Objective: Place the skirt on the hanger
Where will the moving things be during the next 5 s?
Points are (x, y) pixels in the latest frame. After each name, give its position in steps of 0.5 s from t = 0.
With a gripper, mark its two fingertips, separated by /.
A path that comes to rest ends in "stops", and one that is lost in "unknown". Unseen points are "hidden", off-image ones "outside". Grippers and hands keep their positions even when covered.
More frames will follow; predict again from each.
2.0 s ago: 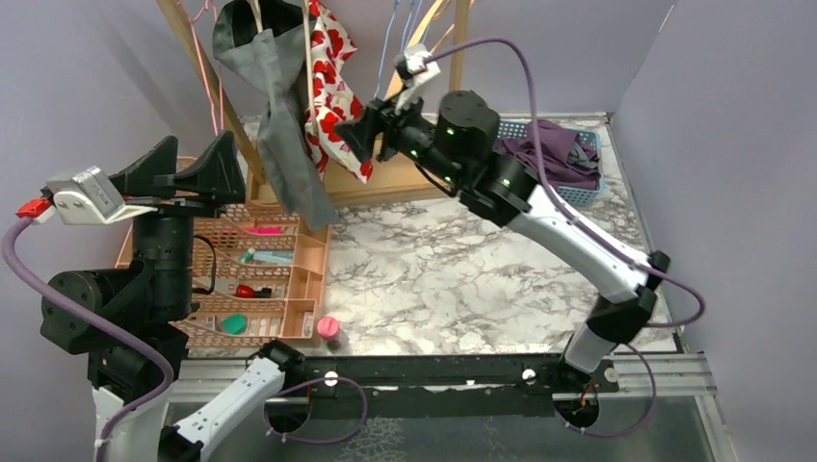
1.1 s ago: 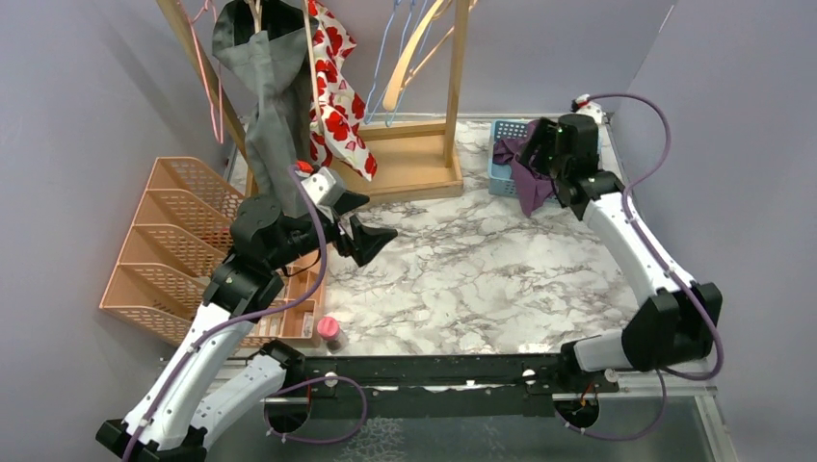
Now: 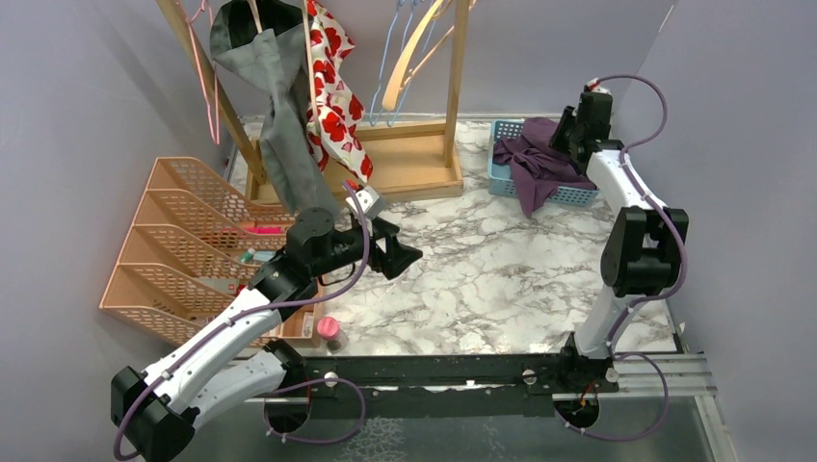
purple pleated skirt: (545, 161) (546, 157) (577, 115) (546, 223) (467, 274) stops
robot's left gripper: (402, 230)/(423, 252) (385, 220)/(415, 237) (375, 221)/(408, 235) (369, 219)/(403, 232) (360, 221)/(395, 227) (368, 229)/(400, 228) (407, 229)/(435, 238) (439, 234)/(469, 252) (423, 258)/(433, 265) (410, 268)/(412, 269) (409, 268)/(411, 269)
robot's right gripper: (551, 140)/(559, 143) (563, 118)/(563, 118) (627, 23)/(627, 23) (562, 100)/(562, 100) (429, 234)/(429, 234) (434, 278)/(448, 274) (464, 230)/(485, 231) (495, 210)/(515, 217) (488, 221)/(508, 228) (461, 200)/(482, 205) (481, 213)/(497, 216)

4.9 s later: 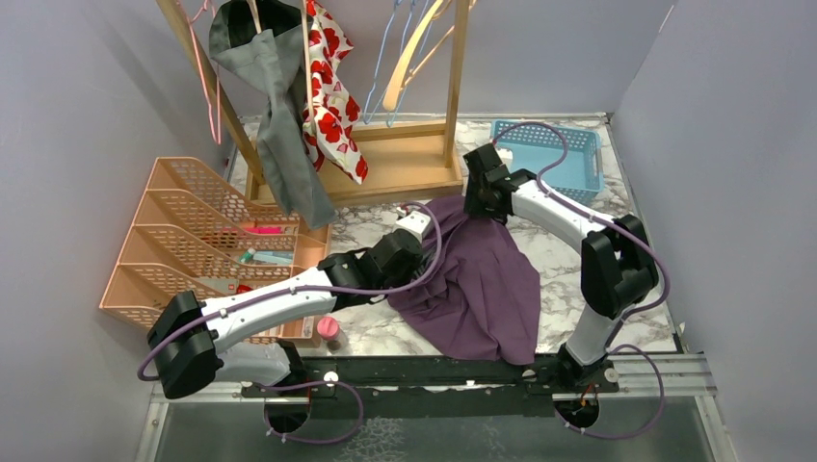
purple pleated skirt: (467, 278) (467, 282) (466, 280) (433, 208) (429, 253) (423, 265) stops
robot's left gripper: (409, 268)/(411, 269) (408, 266)/(409, 266) (408, 237)/(409, 237) (379, 155)/(381, 155) (382, 245)/(384, 245) (372, 267)/(386, 269) (357, 226)/(387, 235) (349, 115)/(389, 121) (350, 60)/(376, 62) (380, 63)/(392, 64) (385, 59)/(391, 61)
robot's right gripper: (473, 210)/(492, 213) (485, 219)/(497, 221) (505, 194)/(505, 194) (546, 135)/(546, 135) (516, 257)/(516, 257) (495, 257)/(512, 262) (480, 207)/(498, 207) (467, 226)/(482, 225) (461, 235)/(474, 234) stops

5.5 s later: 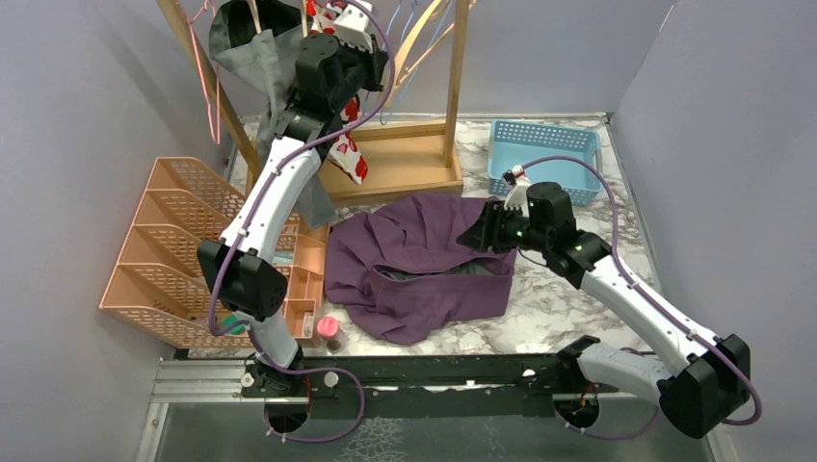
blue wire hanger: (384, 54) (361, 64) (357, 104) (385, 140) (404, 176) (422, 213) (438, 236) (451, 238) (467, 253) (480, 264) (480, 264)
robot's left gripper: (384, 52)/(384, 52) (359, 46)/(359, 46) (315, 122)/(315, 122) (348, 185)/(348, 185) (378, 223)/(378, 223) (384, 241)/(384, 241) (385, 240)/(385, 240) (373, 226)/(384, 247) (360, 247)/(377, 249) (365, 264)/(380, 265) (377, 268)/(377, 268)
robot's right gripper: (459, 239)/(472, 238) (460, 237)/(473, 236) (457, 194)/(474, 181) (460, 174)/(471, 142) (457, 195)/(460, 160) (444, 219)/(436, 190) (424, 220)/(421, 212) (431, 222)/(431, 222) (454, 242)/(454, 241) (465, 254)/(465, 254) (467, 256)/(467, 256)

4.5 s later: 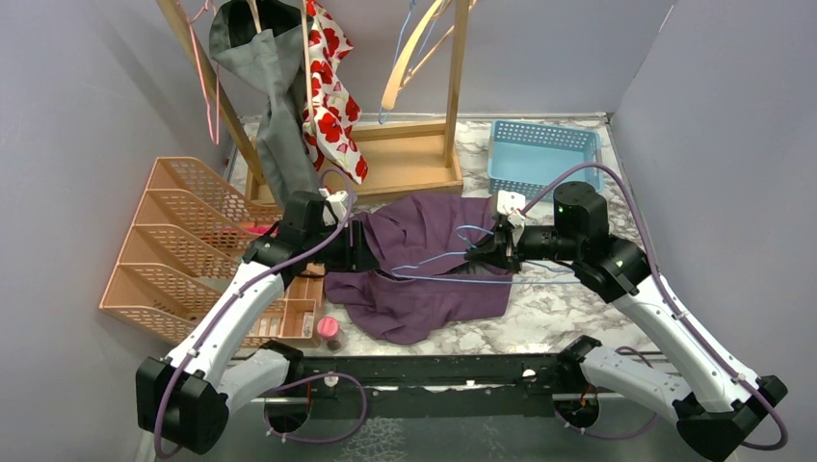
blue wire hanger: (480, 264) (480, 264) (476, 262) (460, 268) (455, 269) (452, 268) (452, 268) (451, 265) (448, 259) (428, 221) (426, 216)
robot's left gripper: (365, 264)/(380, 265) (377, 268)/(377, 268) (376, 260)/(376, 260) (384, 253)/(384, 253) (427, 250)/(427, 250) (407, 227)/(421, 240) (402, 235)/(408, 259) (415, 250)/(415, 254) (416, 253)/(416, 253) (396, 231)/(397, 232) (396, 229)/(396, 230)
robot's right gripper: (465, 254)/(465, 254) (466, 256)/(466, 256) (463, 254)/(463, 253) (447, 258)/(447, 258) (435, 249)/(435, 248) (437, 248)/(437, 248) (438, 248)/(438, 247) (436, 247)/(436, 246) (435, 255)/(436, 242) (460, 220)/(473, 211) (482, 255)/(501, 265)

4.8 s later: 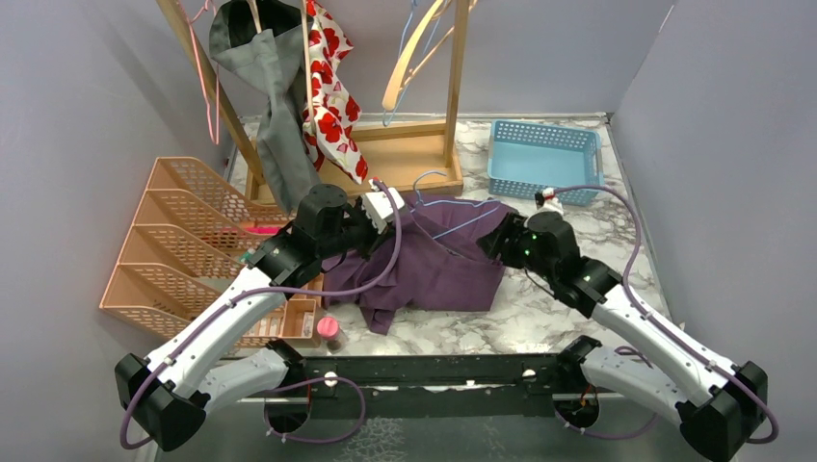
purple pleated skirt: (419, 259) (420, 260) (420, 260) (417, 262) (415, 263) (433, 242) (454, 223) (454, 265) (453, 275) (448, 278) (439, 281)
blue wire hanger: (426, 216) (426, 216) (426, 216) (422, 224) (420, 227) (434, 195) (450, 167) (451, 223) (448, 240) (450, 243) (453, 246)
robot's left gripper: (396, 229)/(396, 230) (395, 231)/(396, 232) (395, 232)/(396, 232) (391, 242)/(391, 243) (388, 245)/(389, 246) (404, 211)/(404, 212) (425, 183)/(426, 184) (428, 249)/(428, 249) (429, 250)/(429, 250) (417, 246)/(418, 247) (394, 242)/(395, 243)
robot's right gripper: (479, 240)/(497, 246) (486, 265)/(504, 277) (497, 278)/(507, 285) (508, 242)/(508, 242) (510, 199)/(510, 199) (490, 190)/(490, 190) (500, 170)/(500, 170) (458, 233)/(469, 223) (451, 233)/(454, 223) (454, 234)/(454, 234) (456, 227)/(456, 226)

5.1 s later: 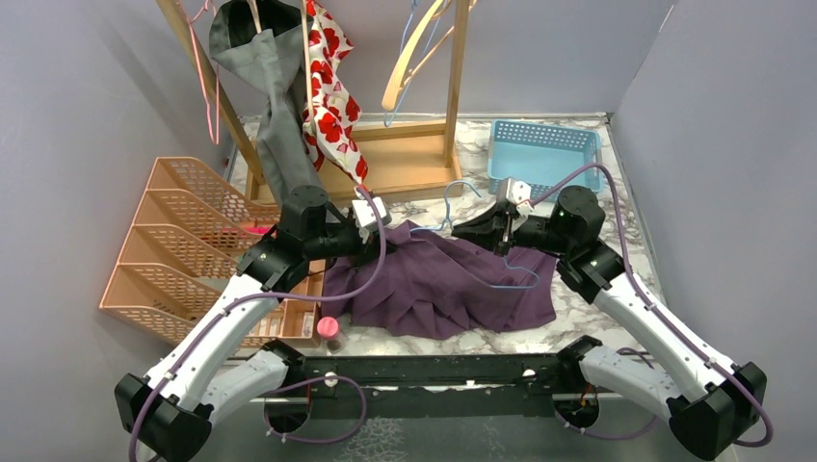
purple pleated skirt: (439, 281) (439, 282) (439, 283) (434, 271) (431, 267) (430, 267) (429, 268) (432, 266) (437, 262) (433, 243) (445, 248)
blue wire hanger: (452, 246) (451, 247) (451, 248) (438, 219) (432, 209) (431, 208) (428, 211) (423, 214) (419, 218) (429, 186) (443, 199)
robot's left gripper: (394, 243)/(395, 245) (403, 244)/(404, 249) (414, 246)/(414, 246) (404, 228)/(404, 228) (396, 219)/(397, 219) (396, 219)/(396, 220) (396, 222)/(396, 222) (389, 228)/(389, 228) (385, 241)/(385, 241) (397, 209)/(397, 209) (408, 178)/(408, 178)
robot's right gripper: (454, 228)/(454, 228) (450, 233)/(450, 233) (449, 238)/(449, 236) (463, 229)/(472, 210) (498, 238)/(514, 248) (497, 251)/(511, 266) (500, 281)/(500, 281) (514, 220)/(514, 220) (514, 193)/(514, 193) (502, 174)/(502, 174) (510, 152)/(510, 152)

